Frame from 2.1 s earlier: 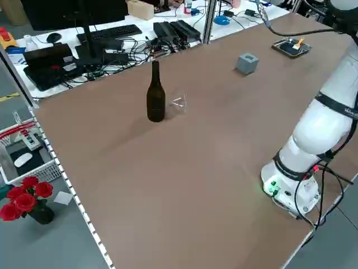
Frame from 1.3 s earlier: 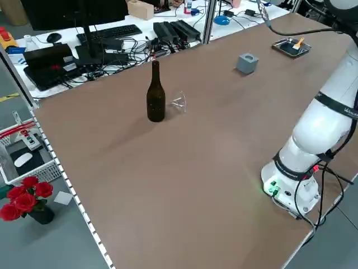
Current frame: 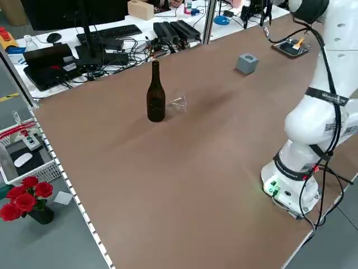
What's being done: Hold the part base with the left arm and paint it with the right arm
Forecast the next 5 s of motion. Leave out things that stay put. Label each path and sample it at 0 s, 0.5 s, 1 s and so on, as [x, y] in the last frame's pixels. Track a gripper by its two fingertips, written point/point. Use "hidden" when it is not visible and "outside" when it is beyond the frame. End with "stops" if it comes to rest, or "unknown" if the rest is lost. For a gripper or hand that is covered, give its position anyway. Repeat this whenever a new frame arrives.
left gripper: [245, 29]/[262, 26] [245, 37]/[261, 36] [245, 46]/[261, 45] [244, 53]/[259, 52] [242, 57]/[256, 56] [241, 59]/[254, 57] [242, 60]/[253, 57] stops
right gripper: [304, 34]/[310, 35] [302, 35]/[309, 37] [301, 37]/[307, 40] [300, 38]/[306, 41] [300, 38]/[306, 41] [300, 38]/[305, 41] [300, 39]/[305, 41] stops

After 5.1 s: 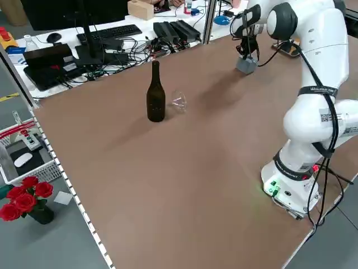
small paintbrush with yellow handle: [297, 45] [290, 43] [282, 41] [288, 45] hidden hidden hidden hidden [258, 38] [258, 43] [258, 47]
right gripper: [299, 40]/[302, 42] [293, 39]/[295, 40] [286, 37]/[289, 39] [291, 41]/[294, 43] [286, 37]/[289, 39] [281, 33]/[284, 35] [275, 31]/[278, 32] [268, 32]/[271, 34] [261, 34]/[263, 35] [261, 38]/[263, 40] [261, 43]/[263, 44]

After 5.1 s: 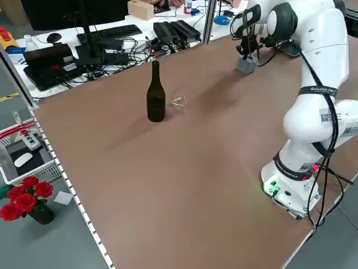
small paintbrush with yellow handle: [258, 48] [260, 53] [262, 57] [264, 62] [262, 56] [261, 53] hidden hidden hidden hidden hidden
left gripper: [244, 61]/[252, 58] [244, 61]/[252, 58] [244, 61]/[252, 58] [244, 61]/[252, 58] [244, 61]/[252, 58] [244, 61]/[252, 58] [244, 61]/[252, 58] [243, 60]/[253, 58] [243, 60]/[255, 58] [242, 60]/[256, 58] [235, 50]/[251, 48]
right gripper: [261, 44]/[263, 45] [263, 48]/[266, 50] [265, 52]/[268, 54] [267, 57]/[270, 58] [265, 52]/[268, 53] [267, 45]/[270, 46] [277, 34]/[280, 36] [285, 31]/[288, 33] [293, 34]/[296, 35] [300, 36]/[303, 37] [303, 37]/[306, 39]

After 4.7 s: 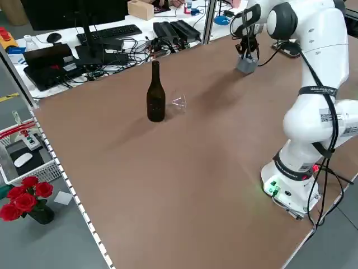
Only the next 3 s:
left gripper: [242, 59]/[257, 58] [231, 43]/[247, 41] [222, 30]/[240, 28] outside outside outside outside

